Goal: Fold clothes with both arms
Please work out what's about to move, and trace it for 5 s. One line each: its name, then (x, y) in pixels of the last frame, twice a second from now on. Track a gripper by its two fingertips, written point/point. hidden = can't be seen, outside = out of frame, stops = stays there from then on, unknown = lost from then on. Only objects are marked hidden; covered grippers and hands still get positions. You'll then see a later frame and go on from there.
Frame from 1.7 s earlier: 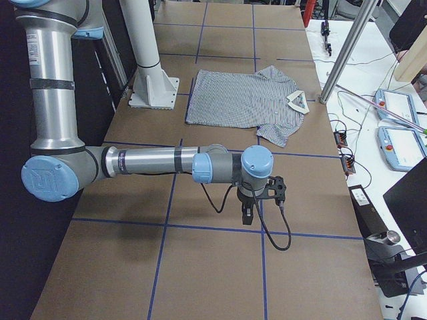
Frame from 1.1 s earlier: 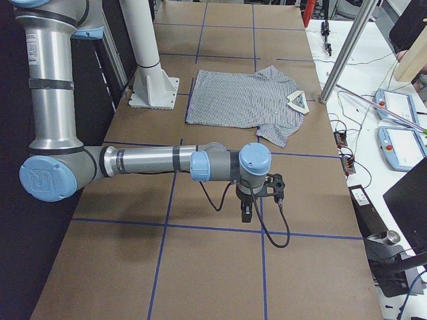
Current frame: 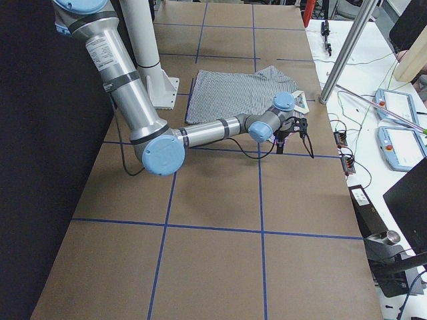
robot's left gripper: outside/(242, 3) outside/(242, 2) outside/(241, 3) outside/(241, 3) outside/(241, 3) outside/(241, 3) outside/(241, 3) outside/(242, 3) (251, 7)/(248, 11) (261, 27)/(260, 32) (266, 51)/(266, 56)
robot's right gripper: (282, 137)/(280, 152) (286, 138)/(284, 147) (284, 142)/(283, 150) (285, 142)/(283, 149) (286, 139)/(286, 139) (284, 124)/(284, 124) (272, 107)/(272, 107) (280, 110)/(280, 110) (286, 111)/(286, 113) (281, 94)/(280, 105) (266, 90)/(265, 105)

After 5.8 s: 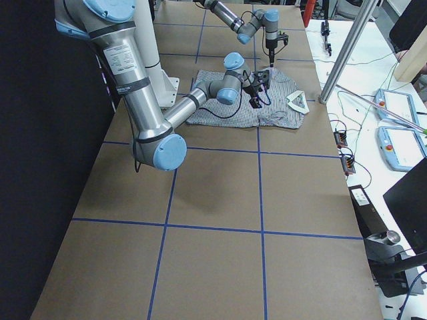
robot's left gripper: (271, 65)/(271, 68) (272, 65)/(272, 69) (272, 68)/(272, 68) (275, 68)/(275, 68) (272, 79)/(272, 79) (277, 84)/(277, 84) (281, 83)/(281, 84) (275, 75)/(272, 76) (263, 59)/(261, 59) (252, 42)/(250, 42) (248, 38)/(246, 39)
robot's right gripper: (261, 92)/(260, 107) (260, 94)/(259, 108) (259, 94)/(259, 109) (259, 94)/(259, 109) (259, 95)/(258, 110) (259, 96)/(258, 111) (259, 95)/(258, 109) (258, 94)/(258, 110) (252, 94)/(251, 110) (230, 102)/(225, 115) (208, 105)/(200, 117)

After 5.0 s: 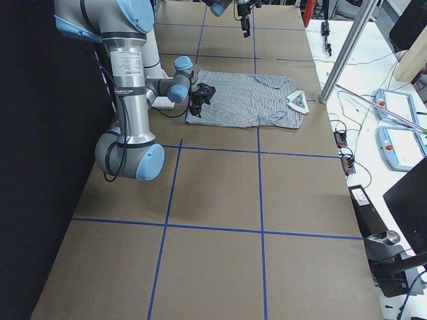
striped polo shirt: (245, 101) (245, 101) (245, 101) (245, 101) (245, 101) (245, 101) (245, 101) (245, 101) (244, 100) (243, 98) (235, 96)
robot's left gripper: (248, 38)/(246, 39) (248, 38)/(245, 39) (247, 37)/(245, 39) (247, 38)/(245, 39) (245, 39)/(244, 40) (221, 53)/(223, 55) (206, 64)/(207, 68) (201, 68)/(202, 72) (201, 71)/(201, 72) (198, 68)/(198, 68) (188, 57)/(188, 57)
robot's right gripper: (209, 105)/(201, 117) (198, 110)/(189, 120) (196, 115)/(187, 123) (193, 119)/(187, 124) (188, 119)/(188, 120) (188, 117)/(188, 117) (187, 117)/(187, 117) (187, 117)/(187, 117) (187, 117)/(187, 117) (186, 114)/(186, 114) (178, 104)/(178, 104)

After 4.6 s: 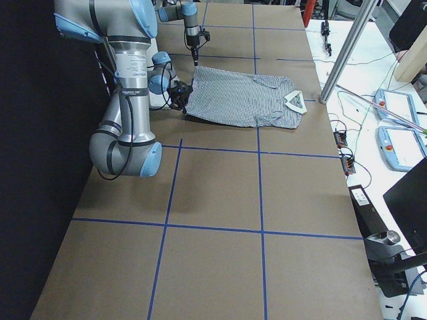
striped polo shirt: (243, 98) (234, 96) (242, 97) (251, 100) (258, 101) stops
robot's left gripper: (197, 67)/(197, 67) (188, 56)/(188, 56) (216, 59)/(216, 59) (251, 69)/(251, 69) (269, 68)/(269, 68) stops
robot's right gripper: (186, 113)/(185, 114) (178, 103)/(178, 103) (209, 99)/(209, 99) (247, 110)/(247, 110) (272, 119)/(272, 119) (277, 124)/(277, 124) (278, 124)/(278, 124) (280, 121)/(278, 125) (271, 115)/(268, 121) (248, 114)/(243, 122) (243, 119)/(237, 127)

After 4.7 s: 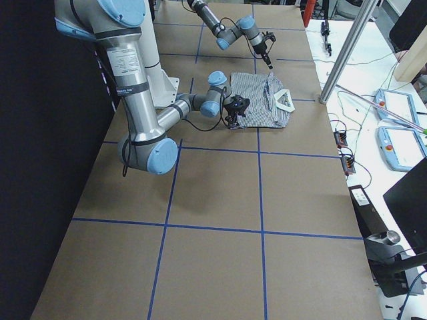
striped polo shirt: (259, 101) (259, 101) (259, 101) (259, 101) (245, 105) (231, 109) (223, 111) (215, 112) (207, 114) stops
robot's left gripper: (270, 68)/(271, 70) (270, 68)/(271, 70) (270, 69)/(271, 70) (270, 68)/(271, 70) (270, 69)/(271, 71) (269, 69)/(270, 71) (262, 70)/(263, 72) (237, 68)/(239, 69) (218, 76)/(220, 78) (213, 80)/(215, 83) (214, 81)/(216, 83)
robot's right gripper: (245, 117)/(239, 125) (241, 121)/(235, 129) (235, 123)/(230, 130) (232, 125)/(229, 129) (222, 125)/(222, 126) (179, 112)/(179, 112) (160, 107)/(155, 113) (200, 103)/(190, 115) (219, 108)/(209, 121) stops

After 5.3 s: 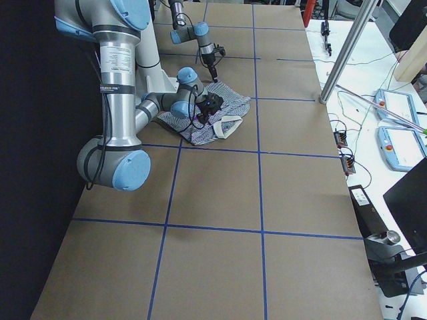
striped polo shirt: (207, 114) (207, 114) (220, 105) (236, 96) (239, 94) (243, 93) stops
robot's left gripper: (215, 81)/(216, 83) (217, 81)/(217, 82) (232, 74)/(232, 74) (265, 71)/(265, 72) (282, 72)/(282, 72) (271, 64)/(273, 67) (267, 63)/(268, 65) stops
robot's right gripper: (220, 111)/(210, 124) (220, 111)/(210, 124) (221, 110)/(211, 124) (221, 107)/(211, 120) (221, 102)/(212, 115) (223, 90)/(214, 104) (213, 81)/(208, 92) (208, 88)/(207, 98) (206, 91)/(207, 100) (209, 93)/(210, 102) (210, 94)/(212, 103)

